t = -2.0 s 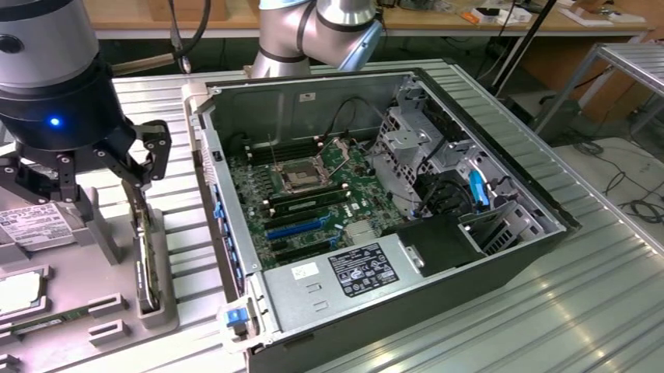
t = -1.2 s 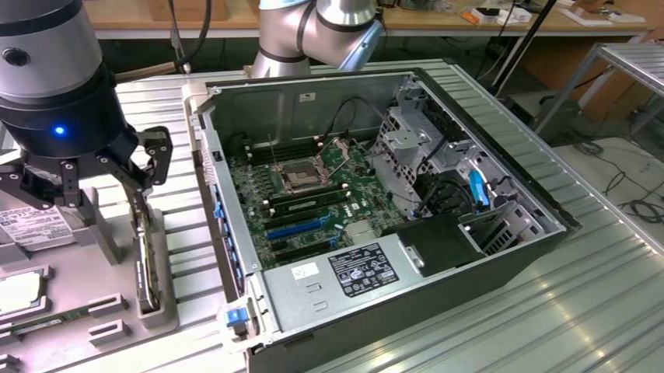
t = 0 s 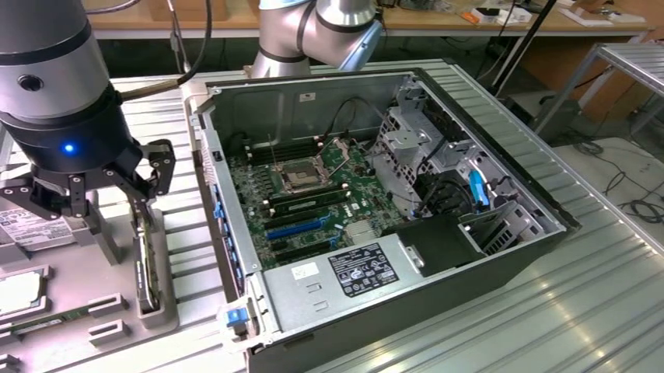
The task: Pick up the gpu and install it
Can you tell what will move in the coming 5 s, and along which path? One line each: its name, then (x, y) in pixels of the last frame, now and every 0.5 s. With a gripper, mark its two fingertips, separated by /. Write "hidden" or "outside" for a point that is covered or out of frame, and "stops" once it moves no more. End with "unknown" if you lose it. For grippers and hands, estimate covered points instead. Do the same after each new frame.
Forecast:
gripper: (147, 214)/(101, 225) (148, 217)/(102, 228) (149, 219)/(104, 231) (150, 222)/(105, 233) (151, 224)/(107, 236) (152, 227)/(108, 238) (153, 229)/(110, 241) (153, 231)/(111, 243) (154, 232)/(111, 243) (154, 234)/(112, 246) (155, 237)/(113, 249)

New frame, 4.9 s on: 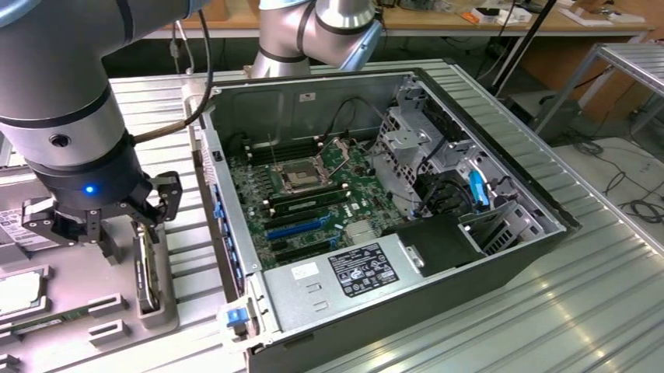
gripper: (155, 236)/(113, 248) (156, 240)/(114, 252) (157, 242)/(115, 254) (157, 243)/(115, 255) (157, 244)/(115, 256) (157, 245)/(116, 257) (158, 247)/(117, 259) (159, 248)/(118, 260) stops

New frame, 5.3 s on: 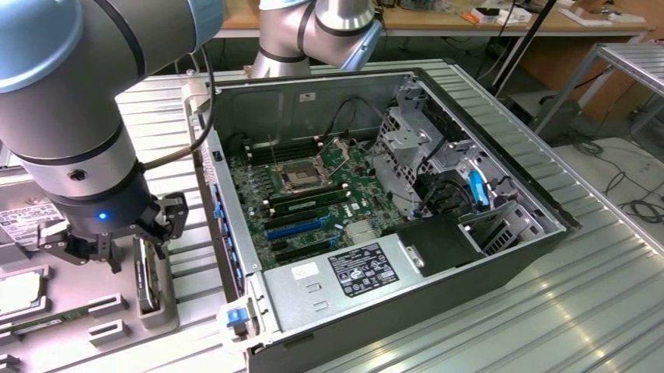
gripper: (161, 253)/(121, 265) (162, 255)/(122, 267) (162, 255)/(122, 267) (162, 255)/(122, 267) (161, 255)/(123, 267) (158, 256)/(127, 266) (156, 257)/(131, 265) stops

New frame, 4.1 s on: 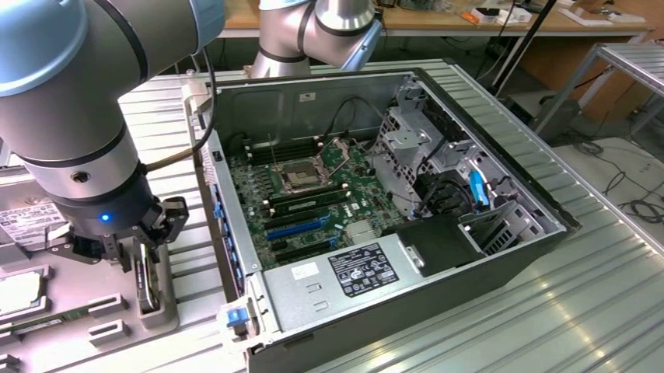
gripper: (156, 257)/(131, 265) (156, 257)/(132, 265) (153, 258)/(135, 264) (152, 259)/(136, 263) (152, 259)/(136, 263) (152, 259)/(136, 263) (152, 259)/(136, 263) (151, 258)/(136, 262) (150, 255)/(134, 259) (148, 251)/(132, 256) (147, 248)/(131, 252)

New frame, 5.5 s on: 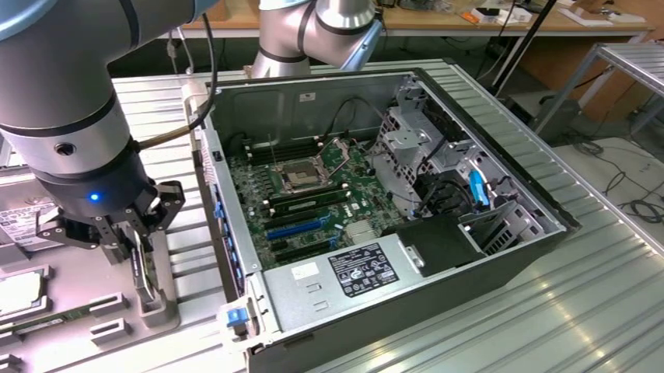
graphics card: (140, 252) (140, 252) (140, 252) (140, 251) (138, 249) (137, 247) (136, 245) (135, 243) stops
gripper: (146, 247)/(130, 251) (146, 247)/(130, 251) (146, 247)/(130, 251) (146, 247)/(130, 251) (145, 245)/(129, 249) (143, 239)/(126, 244) (142, 236)/(125, 241) stops

